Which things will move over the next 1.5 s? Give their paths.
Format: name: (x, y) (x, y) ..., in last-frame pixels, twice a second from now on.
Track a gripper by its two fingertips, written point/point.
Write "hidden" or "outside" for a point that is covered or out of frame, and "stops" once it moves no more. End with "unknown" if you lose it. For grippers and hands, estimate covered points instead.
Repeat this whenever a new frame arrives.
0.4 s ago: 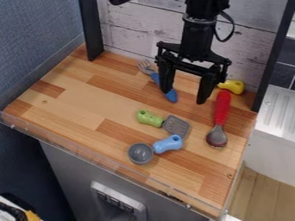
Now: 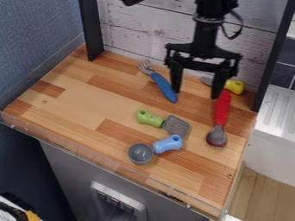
black robot gripper: (176, 93)/(214, 99) (202, 93)/(236, 90) (203, 99)/(237, 99) (204, 105)/(238, 108)

